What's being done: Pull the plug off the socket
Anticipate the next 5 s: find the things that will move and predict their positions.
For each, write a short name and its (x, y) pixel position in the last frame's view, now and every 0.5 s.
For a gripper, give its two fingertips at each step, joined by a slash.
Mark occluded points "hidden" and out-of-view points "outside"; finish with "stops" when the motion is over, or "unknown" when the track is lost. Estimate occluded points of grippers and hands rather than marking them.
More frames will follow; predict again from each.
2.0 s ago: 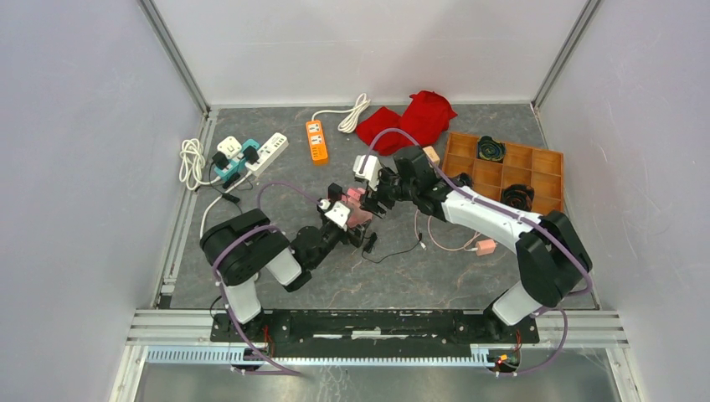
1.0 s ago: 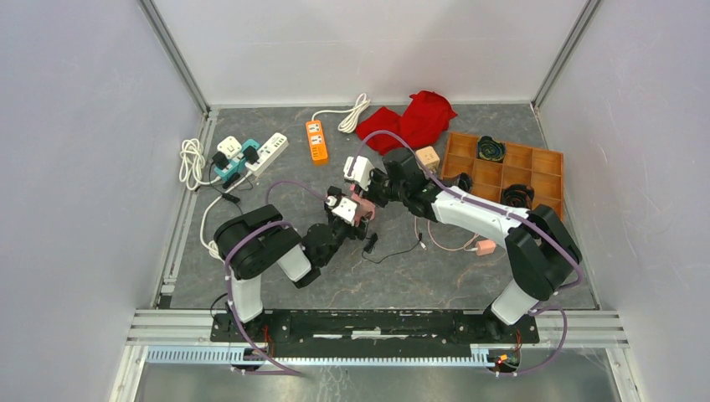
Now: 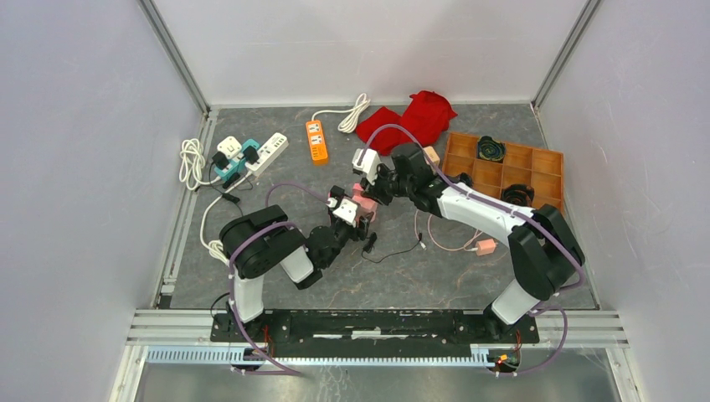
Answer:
light pink cube adapter: (365, 208) (370, 207) (373, 204) (376, 204) (379, 205) (382, 205) (384, 205) (385, 205) (383, 204) (371, 202) (363, 203)
small flat pink plug: (361, 190) (368, 187) (371, 185) (372, 185) (376, 185) (378, 184) (380, 184) (382, 184) (379, 180) (391, 171) (399, 174)
black power adapter with cord: (337, 193) (343, 192) (345, 190) (347, 190) (350, 190) (352, 191) (354, 193) (356, 193) (355, 193) (343, 193) (334, 194)
robot's left gripper: (354, 201)/(372, 211) (361, 200)/(378, 210) (362, 199)/(380, 210) (364, 200)/(382, 210) (368, 199)/(385, 210) (370, 200)/(386, 211) (371, 201)/(388, 212) (372, 201)/(388, 212) (371, 202)/(386, 213) (358, 201)/(375, 211) (347, 204)/(366, 214)
robot's right gripper: (362, 193)/(364, 188) (371, 189)/(373, 184) (371, 189)/(373, 185) (373, 190)/(375, 185) (377, 189)/(379, 185) (379, 189)/(381, 185) (381, 190)/(383, 186) (382, 189)/(384, 185) (379, 184)/(381, 180) (395, 171)/(397, 167) (402, 175)/(404, 171)

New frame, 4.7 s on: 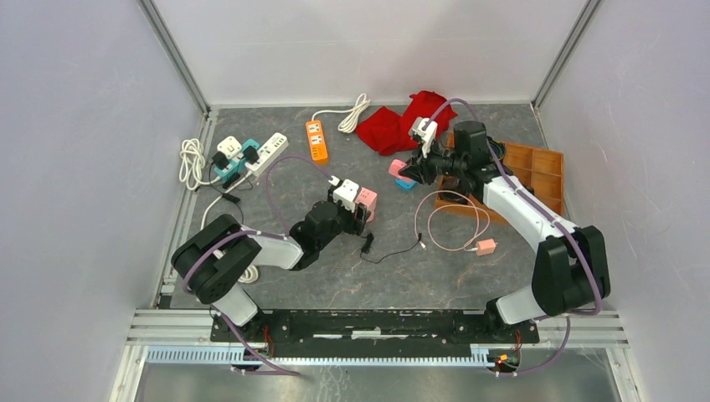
small flat pink plug: (398, 169) (400, 179) (393, 176) (386, 174) (379, 171) stops
robot's left gripper: (352, 202)/(369, 211) (341, 209)/(364, 221) (335, 200)/(361, 214) (322, 203)/(347, 218) (319, 218)/(343, 228) (321, 193)/(349, 199) (313, 182)/(341, 189) (322, 189)/(344, 196) stops
robot's right gripper: (400, 171)/(403, 166) (401, 179)/(404, 175) (388, 167)/(391, 163) (376, 166)/(380, 162) (378, 163)/(391, 149) (390, 186)/(397, 162) (393, 207)/(397, 182) stops

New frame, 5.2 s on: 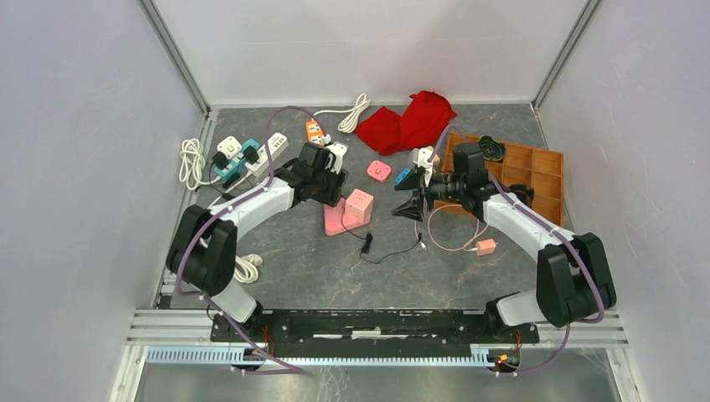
pink triangular socket: (345, 219) (345, 219) (347, 221) (358, 235) (358, 235) (357, 235) (352, 235) stops
light pink cube adapter: (359, 204) (359, 204) (361, 207) (370, 220) stops
black power adapter with cord: (333, 197) (333, 198) (334, 201) (343, 215) (342, 217) (342, 218) (337, 220) hidden hidden hidden hidden
robot's left gripper: (323, 191)/(339, 199) (327, 196)/(337, 201) (328, 198)/(338, 202) (335, 212)/(345, 216) (340, 215)/(351, 219) (340, 214)/(351, 218) (332, 214)/(344, 217) stops
robot's right gripper: (392, 212)/(395, 188) (393, 213)/(395, 190) (391, 213)/(394, 190) (378, 223)/(381, 197) (373, 235)/(376, 207) (371, 231)/(374, 210) (365, 229)/(369, 208) stops

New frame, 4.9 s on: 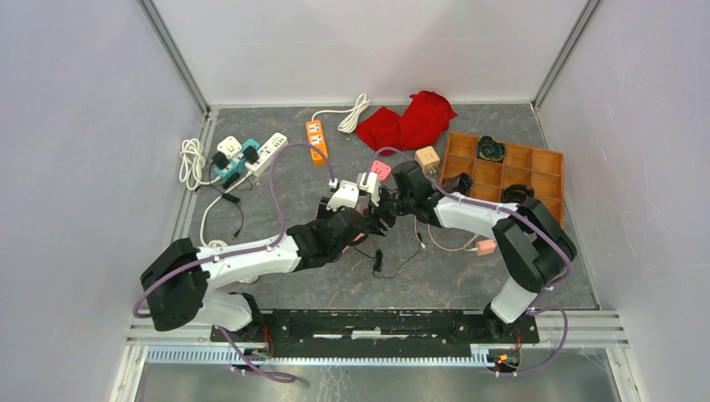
black power adapter with cord: hidden hidden hidden hidden (356, 218) (373, 202) (391, 185) (382, 153) (372, 130) (368, 131) (365, 147)
robot's left gripper: (329, 216)/(341, 219) (330, 224)/(342, 226) (329, 224)/(341, 226) (351, 209)/(363, 212) (350, 209)/(362, 213) (359, 206)/(370, 211) (386, 183)/(397, 189) (379, 153)/(391, 157) (368, 123)/(379, 124) (366, 135)/(376, 134) (361, 153)/(372, 152)
robot's right gripper: (362, 230)/(366, 212) (364, 234)/(367, 216) (364, 234)/(367, 215) (362, 231)/(366, 212) (370, 230)/(375, 205) (386, 209)/(392, 182) (408, 189)/(419, 161) (421, 178)/(436, 153) stops

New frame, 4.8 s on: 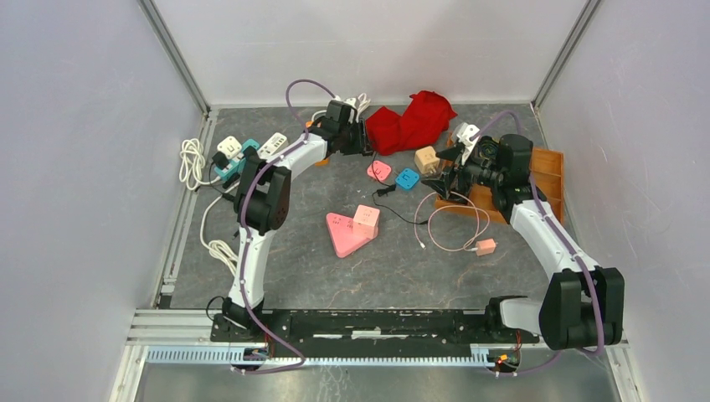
robot's left gripper: (363, 151)/(373, 150) (343, 162)/(368, 161) (307, 175)/(334, 175) (309, 223)/(328, 219) (317, 238)/(331, 231) (320, 238)/(333, 230) (325, 243)/(338, 233) (333, 242)/(343, 234) (340, 241)/(346, 235) (343, 241)/(347, 235) (346, 242)/(350, 237)
robot's right gripper: (422, 178)/(437, 154) (422, 180)/(436, 156) (416, 194)/(427, 165) (401, 209)/(404, 176) (369, 214)/(370, 182) (365, 226)/(370, 199) (362, 232)/(367, 206) (362, 234)/(366, 209) (361, 229)/(365, 210) (362, 228)/(365, 210) (366, 228)/(369, 208)

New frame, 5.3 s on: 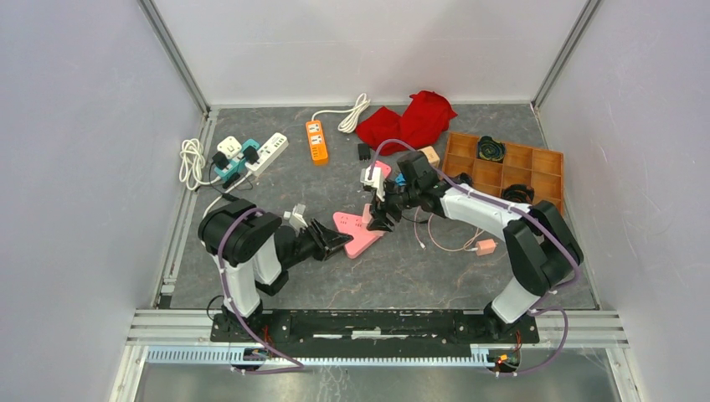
light pink cube adapter: (374, 218) (375, 217) (379, 215) (376, 216) (377, 215) (381, 213) (382, 212) (383, 211) (382, 211) (380, 212) (391, 203)
robot's right gripper: (368, 227)/(370, 208) (367, 229)/(370, 208) (374, 224)/(378, 206) (369, 227)/(372, 207) (368, 228)/(371, 207) (376, 221)/(379, 202) (370, 226)/(373, 206) (375, 223)/(378, 203) (376, 221)/(379, 202) (372, 226)/(375, 205) (384, 211)/(389, 192)

